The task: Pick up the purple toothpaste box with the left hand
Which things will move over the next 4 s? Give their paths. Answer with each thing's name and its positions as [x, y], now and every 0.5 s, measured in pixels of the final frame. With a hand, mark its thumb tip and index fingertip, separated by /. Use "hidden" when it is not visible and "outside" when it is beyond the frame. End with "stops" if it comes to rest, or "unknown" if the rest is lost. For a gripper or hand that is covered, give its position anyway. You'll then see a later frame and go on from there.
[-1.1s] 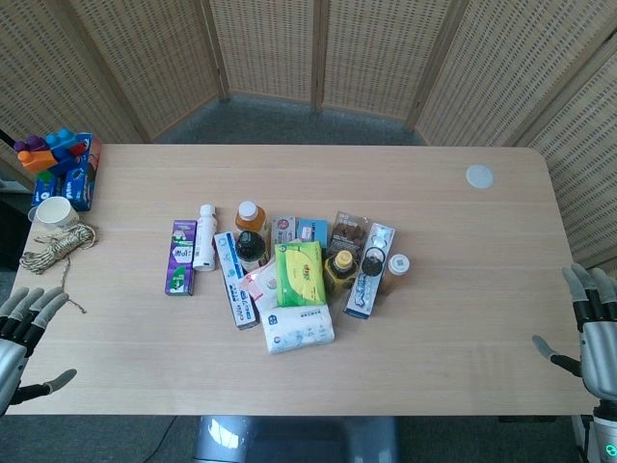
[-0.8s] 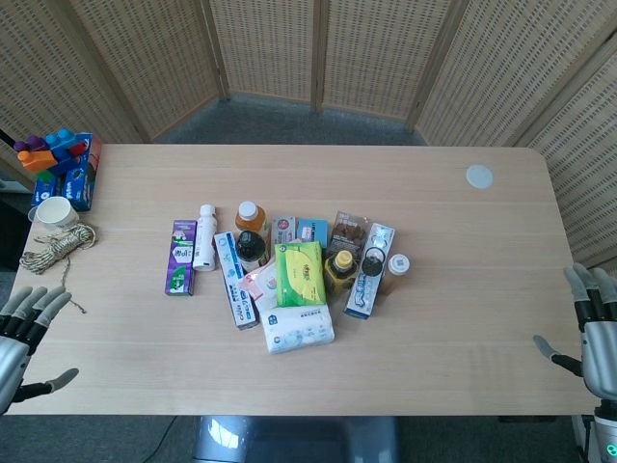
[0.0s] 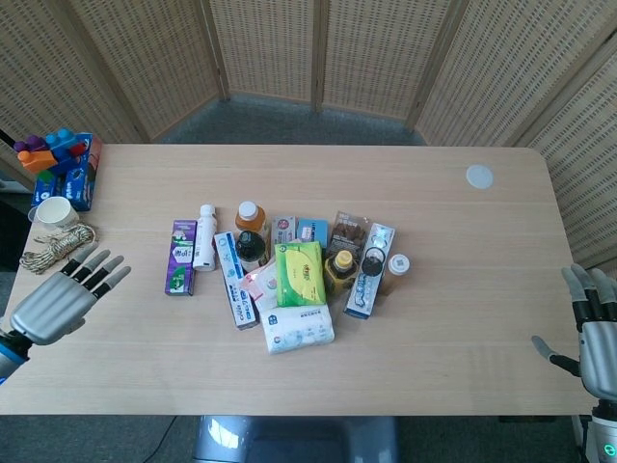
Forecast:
purple toothpaste box: [181, 258] [181, 258] [181, 258] [181, 258] [181, 258] [164, 257] [176, 253] [194, 252] [202, 259]
left robot hand: [84, 321]/[129, 269] [138, 298]/[175, 274] [166, 288]/[197, 270] [176, 288]/[208, 275] [177, 286]/[211, 268] [168, 282]/[191, 277] [174, 274]/[198, 272] [177, 261]/[199, 255] [174, 257]/[190, 237]

